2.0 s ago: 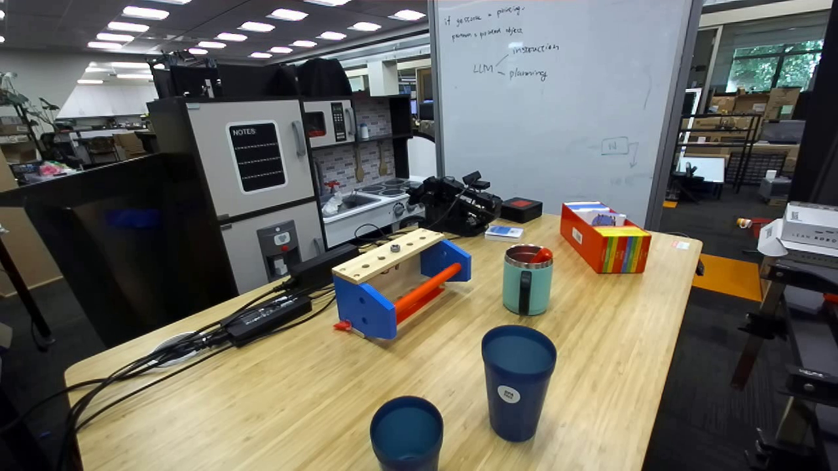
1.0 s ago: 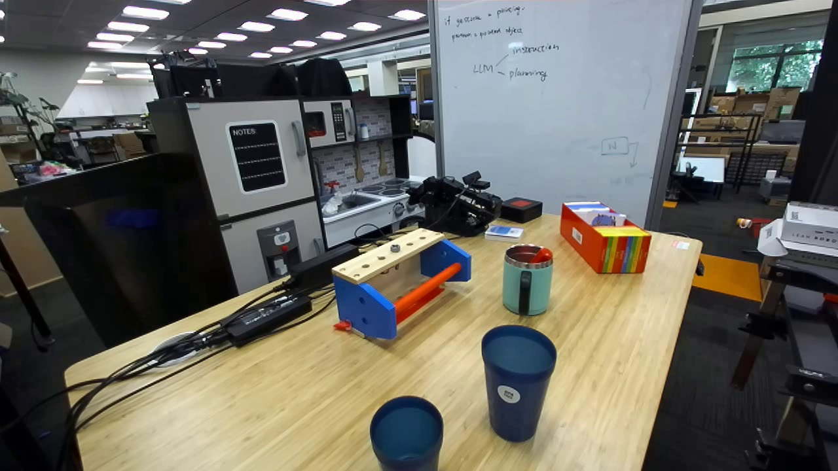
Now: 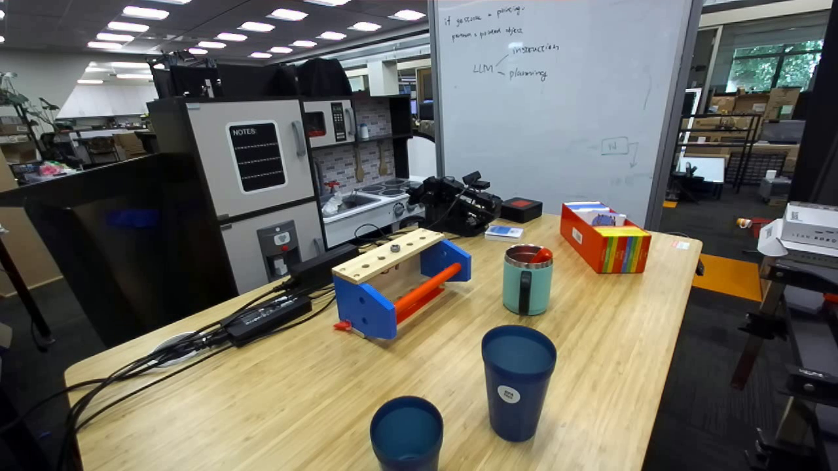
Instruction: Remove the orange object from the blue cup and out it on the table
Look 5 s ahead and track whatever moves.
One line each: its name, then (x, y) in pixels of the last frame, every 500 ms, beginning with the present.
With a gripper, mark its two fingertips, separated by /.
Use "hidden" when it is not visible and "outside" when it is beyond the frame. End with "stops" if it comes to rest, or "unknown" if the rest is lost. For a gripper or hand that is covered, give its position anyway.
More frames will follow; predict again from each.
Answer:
gripper: outside (736, 11)/outside (604, 59)/(576, 45) (545, 134)/(511, 125) (546, 151)/(514, 143) (547, 150)/(516, 142) (554, 195)/(526, 197) (555, 226)/(527, 231) (543, 241)/(528, 244) (542, 251)/(529, 254) (547, 267)/(537, 269)

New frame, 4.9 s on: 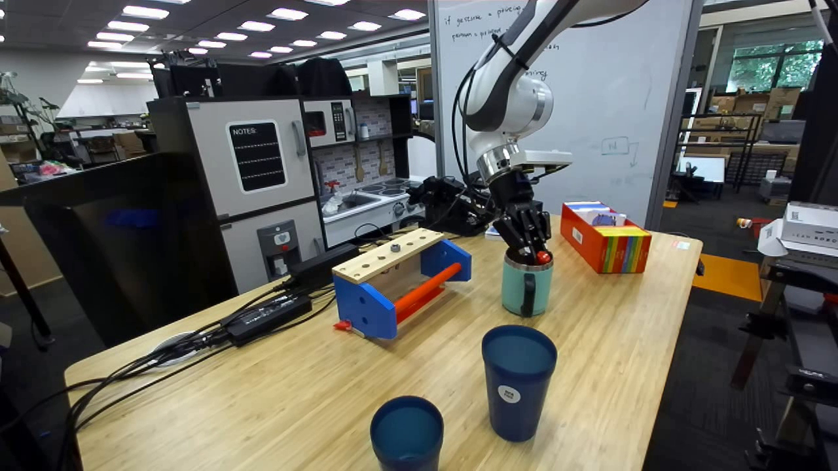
orange-handled screwdriver: (532, 276) (541, 253) (551, 230) (564, 213) (575, 231) (572, 255) (575, 267) (580, 284) (592, 306) (610, 311) (611, 311)
gripper: (546, 265)/(536, 268) (544, 266)/(536, 268) (556, 237)/(547, 237) (581, 200)/(571, 199) (595, 231)/(583, 230) (578, 254)/(564, 253) (580, 267)/(566, 267) (583, 272)/(569, 272) (593, 270)/(557, 270) (589, 263)/(542, 262) (583, 238)/(534, 239)

